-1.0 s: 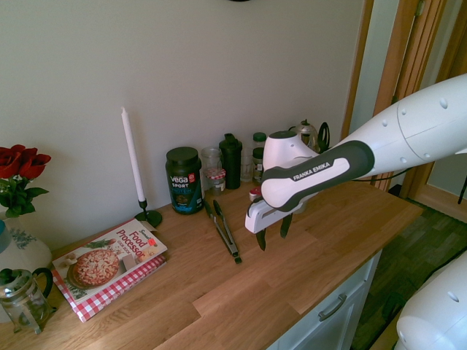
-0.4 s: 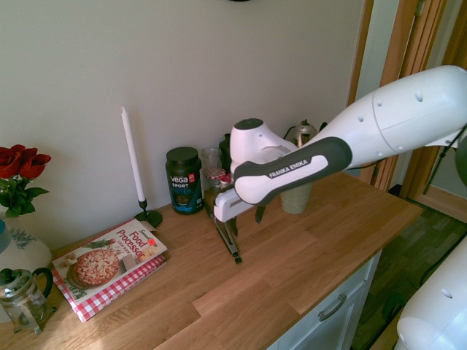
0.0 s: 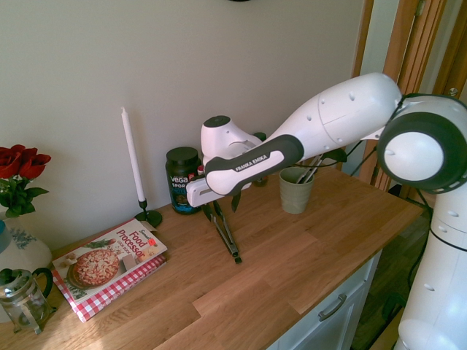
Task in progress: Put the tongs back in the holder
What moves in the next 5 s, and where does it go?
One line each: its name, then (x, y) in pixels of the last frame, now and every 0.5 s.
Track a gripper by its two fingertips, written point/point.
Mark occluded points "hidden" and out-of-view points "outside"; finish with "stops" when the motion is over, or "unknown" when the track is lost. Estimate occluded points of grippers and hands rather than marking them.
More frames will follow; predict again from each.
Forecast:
black and steel tongs: (223, 230) (223, 230) (223, 230) (223, 230) (223, 230) (228, 215) (244, 173) (261, 130) (287, 132) (297, 151) (294, 167)
robot gripper: (210, 222)/(234, 212) (198, 221)/(220, 215) (196, 227)/(218, 218) (201, 225)/(217, 219) (207, 223)/(216, 220) (217, 207)/(221, 205) (235, 162)/(239, 159) (253, 116)/(257, 114) (280, 116)/(284, 114) (291, 133)/(295, 131) (288, 147)/(298, 144)

